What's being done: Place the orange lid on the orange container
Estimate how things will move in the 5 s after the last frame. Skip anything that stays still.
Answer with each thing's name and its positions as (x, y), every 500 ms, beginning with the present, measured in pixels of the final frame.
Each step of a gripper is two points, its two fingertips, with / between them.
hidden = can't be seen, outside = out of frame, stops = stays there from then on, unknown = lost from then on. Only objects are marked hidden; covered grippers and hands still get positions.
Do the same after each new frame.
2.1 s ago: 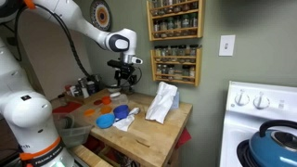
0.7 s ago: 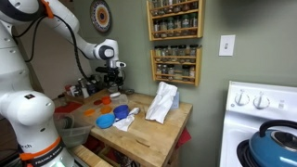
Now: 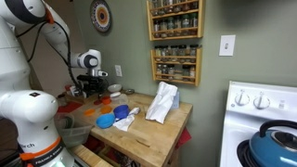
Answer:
orange round lid: (90, 112) (90, 112) (90, 112) (90, 112) (90, 112) (90, 112) (90, 112) (90, 112) (91, 112) (94, 106) (100, 105)
gripper: (100, 99)/(89, 98) (99, 100)/(87, 99) (94, 105)/(82, 104) (94, 110)/(83, 110) (96, 111)/(84, 111) (96, 111)/(84, 112) (96, 111)/(84, 112) (96, 111)/(86, 112) (97, 110)/(88, 111) (100, 104)/(90, 106) (106, 104)/(97, 104)

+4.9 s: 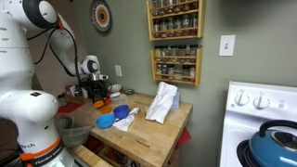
orange round lid: (98, 104) (103, 107) (103, 108) (104, 108) (105, 108) stops
gripper: (104, 102)/(95, 104) (108, 106)/(99, 106) (109, 107)/(100, 107) (110, 107)/(101, 108) (111, 107)/(102, 108) (111, 107)/(103, 107) stops

